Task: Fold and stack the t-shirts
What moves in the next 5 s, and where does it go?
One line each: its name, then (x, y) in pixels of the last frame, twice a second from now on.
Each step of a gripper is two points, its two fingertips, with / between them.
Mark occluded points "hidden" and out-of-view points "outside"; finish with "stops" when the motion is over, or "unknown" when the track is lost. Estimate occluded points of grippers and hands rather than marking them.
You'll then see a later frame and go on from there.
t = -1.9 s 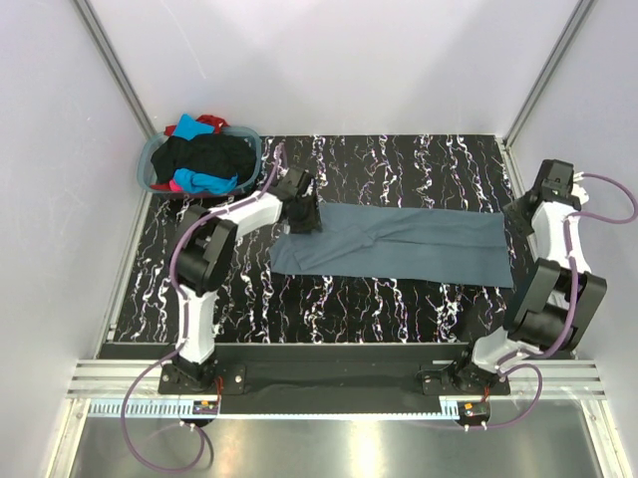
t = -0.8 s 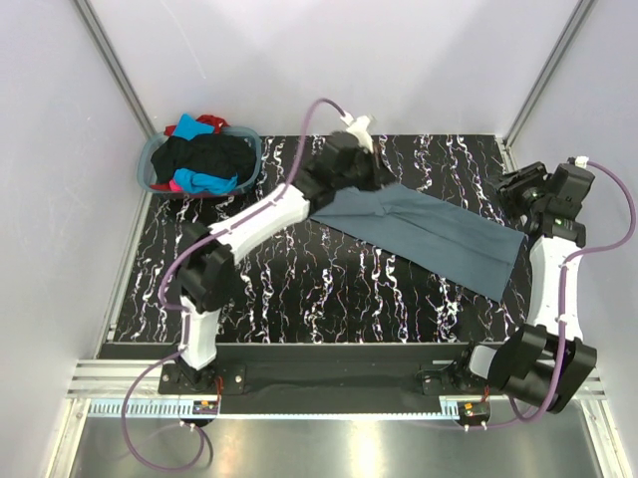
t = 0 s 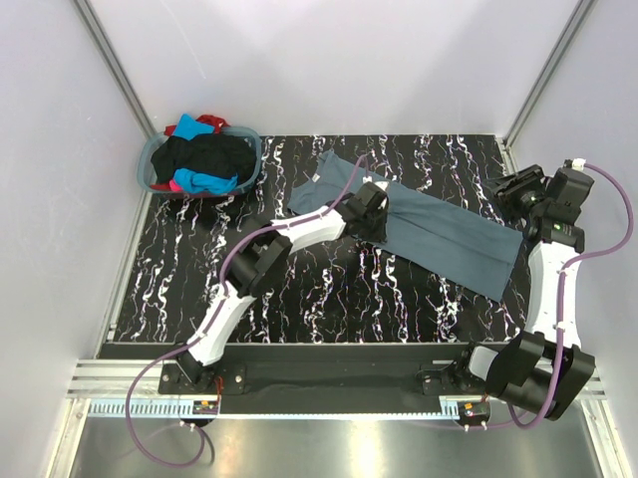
grey-blue t-shirt: (411, 224) (389, 240) (386, 242) (385, 243) (386, 240) (391, 232) (391, 232) (391, 232) (372, 251) (350, 263) (342, 265)
robot's left gripper: (385, 241)/(385, 241) (348, 247)/(348, 247) (330, 208)/(330, 208) (320, 204)/(320, 204) (344, 191)/(344, 191) (356, 182)/(356, 182) (389, 192)/(389, 192) (399, 266)/(399, 266) (362, 295)/(362, 295) (311, 308)/(311, 308) (313, 219)/(313, 219)
robot's right gripper: (483, 183)/(488, 194) (480, 188)/(485, 200) (475, 192)/(480, 203) (474, 193)/(479, 204) (471, 199)/(475, 210) (470, 199)/(475, 210) (471, 201)/(476, 211) (470, 202)/(476, 212) (468, 199)/(473, 209) (429, 209)/(436, 218) (382, 210)/(384, 211)

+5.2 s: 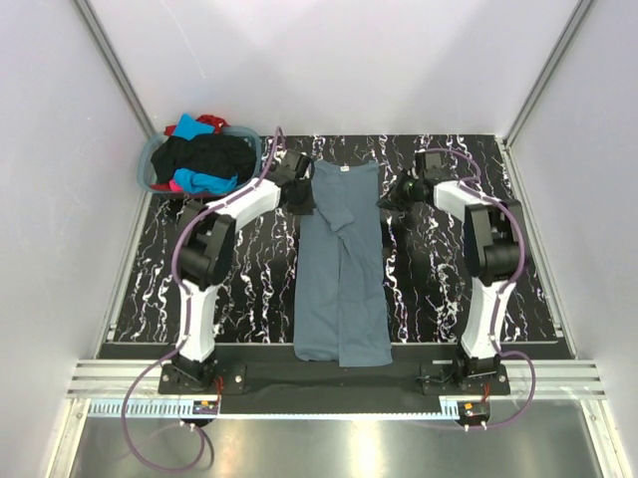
grey-blue t-shirt: (342, 265) (344, 257) (339, 238) stops
robot's left gripper: (312, 213)/(312, 213) (317, 194)/(317, 194) (306, 186)/(309, 185) (317, 231)/(324, 231) (294, 303)/(300, 303) (284, 307)/(291, 307) (277, 308)/(290, 308) (282, 312)/(294, 312) (288, 314)/(294, 314) (287, 315)/(295, 315) (287, 322)/(294, 322)
robot's right gripper: (378, 205)/(379, 206) (372, 187)/(373, 187) (376, 171)/(379, 174) (388, 198)/(396, 205) (371, 299)/(371, 299) (374, 325)/(374, 325) (376, 310)/(379, 312) (380, 321)/(389, 325) (377, 324)/(384, 328) stops

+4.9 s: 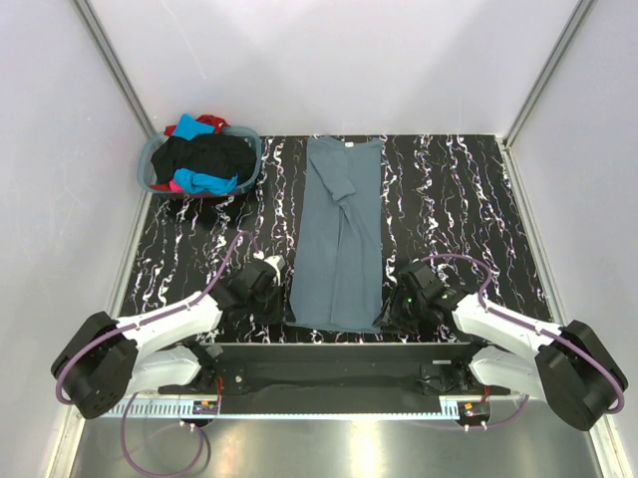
grey-blue t-shirt: (339, 238) (339, 238) (339, 238) (340, 238) (341, 238) (341, 227) (342, 209) (342, 201) (342, 198) stops
robot's left gripper: (286, 320)/(294, 320) (286, 323)/(290, 323) (282, 321)/(292, 320) (288, 319)/(290, 319) (294, 320)/(294, 320) (302, 294)/(302, 294) (309, 236)/(309, 236) (311, 199)/(311, 199) (307, 195)/(307, 195) (304, 196)/(304, 196) (301, 190)/(308, 187)
robot's right gripper: (375, 325)/(382, 329) (378, 328)/(378, 328) (378, 328)/(378, 328) (379, 328)/(379, 328) (384, 325)/(384, 325) (377, 298)/(377, 298) (368, 236)/(368, 236) (374, 205)/(374, 205) (376, 195)/(376, 195) (377, 193)/(377, 193) (379, 189)/(383, 189)

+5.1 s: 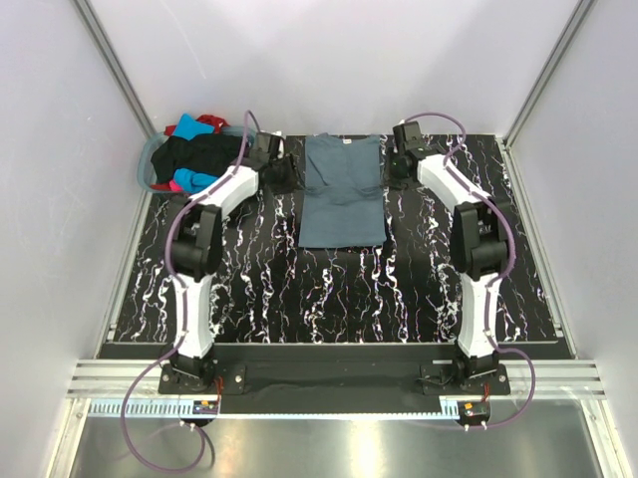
robot's left gripper: (295, 191)/(305, 187) (315, 203)/(325, 201) (314, 191)/(322, 190) (304, 182)/(313, 180) (309, 187)/(319, 186) (311, 233)/(320, 231) (306, 232)/(316, 230) (302, 240)/(312, 238) (292, 224)/(304, 221) (289, 244)/(299, 241) (292, 243)/(300, 240)
robot's right gripper: (381, 187)/(388, 189) (377, 211)/(382, 213) (372, 194)/(376, 196) (381, 183)/(384, 185) (382, 200)/(391, 205) (370, 230)/(373, 232) (374, 232)/(378, 233) (374, 247)/(378, 248) (378, 245)/(387, 250) (373, 252)/(382, 259) (371, 243)/(377, 249)

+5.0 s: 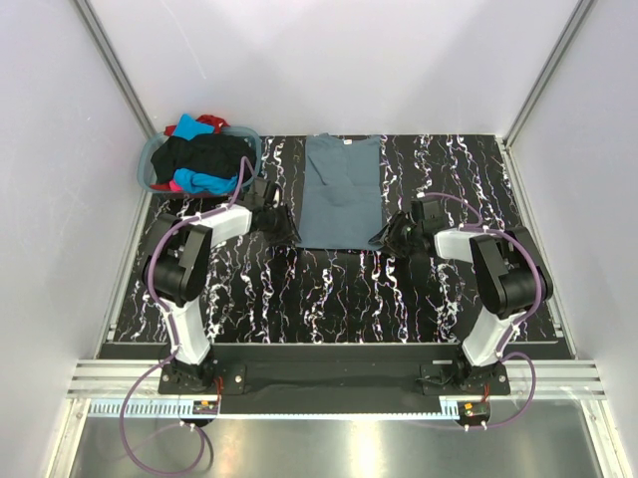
grey-blue t-shirt: (342, 193) (342, 193) (346, 213) (349, 231) (349, 229) (346, 215) (346, 210) (340, 201) stops
robot's left gripper: (293, 243)/(300, 240) (299, 244)/(299, 244) (310, 262)/(310, 262) (313, 280)/(313, 280) (300, 226)/(300, 226) (296, 188)/(296, 188) (295, 190)/(295, 190) (283, 171)/(284, 170) (295, 171)/(298, 170) (297, 190)/(301, 189) (299, 170)/(306, 169)
robot's right gripper: (371, 243)/(377, 249) (376, 248)/(376, 248) (392, 258)/(392, 258) (407, 268)/(407, 268) (395, 215)/(395, 215) (381, 178)/(381, 178) (372, 176)/(372, 176) (364, 153)/(371, 158) (390, 165)/(396, 171) (378, 200)/(384, 206) (379, 204)/(385, 210)

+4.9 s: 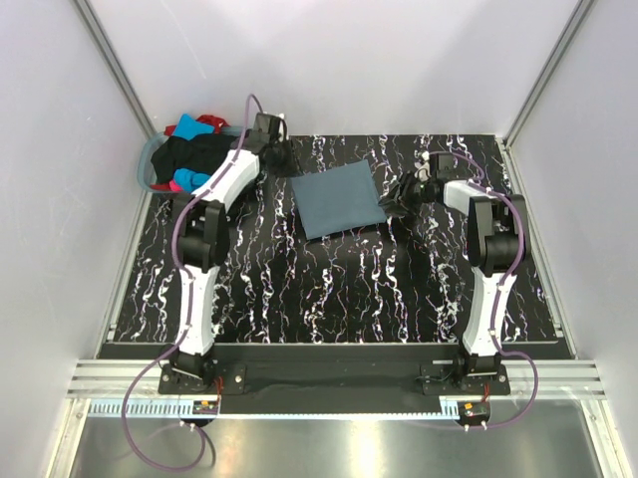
grey-blue t-shirt: (338, 199) (338, 199) (338, 200) (338, 200) (340, 200) (340, 200) (339, 200) (335, 203) (344, 199) (403, 185) (439, 177)
robot's left gripper: (297, 175)/(303, 173) (329, 203)/(335, 202) (309, 217)/(316, 216) (307, 215)/(315, 214) (303, 216)/(311, 215) (301, 203)/(311, 202) (297, 201)/(307, 201) (304, 219)/(314, 219) stops
robot's right gripper: (379, 205)/(385, 211) (376, 190)/(382, 196) (380, 211)/(382, 212) (378, 173)/(379, 174) (366, 189)/(368, 191) (371, 169)/(379, 177) (370, 175)/(379, 183) (357, 189)/(362, 192) (371, 190)/(371, 190) (439, 182)/(439, 182) (479, 177)/(480, 177)

